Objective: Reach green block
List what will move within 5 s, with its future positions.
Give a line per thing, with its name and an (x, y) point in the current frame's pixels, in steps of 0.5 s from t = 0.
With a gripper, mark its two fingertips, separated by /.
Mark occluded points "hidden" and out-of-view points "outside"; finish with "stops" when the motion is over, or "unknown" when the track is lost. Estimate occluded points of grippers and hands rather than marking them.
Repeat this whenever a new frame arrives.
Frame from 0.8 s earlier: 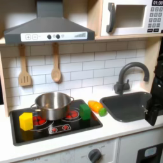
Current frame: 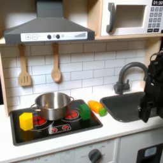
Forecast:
gripper: (145, 120)/(159, 115) (127, 114)/(141, 110) (109, 107)/(123, 103) (96, 101)/(108, 98) (87, 99)/(99, 96) (84, 101)/(95, 98) (81, 104)/(92, 101) (79, 107)/(90, 105) (78, 112)/(90, 109) (78, 115)/(89, 112) (78, 117)/(89, 114)

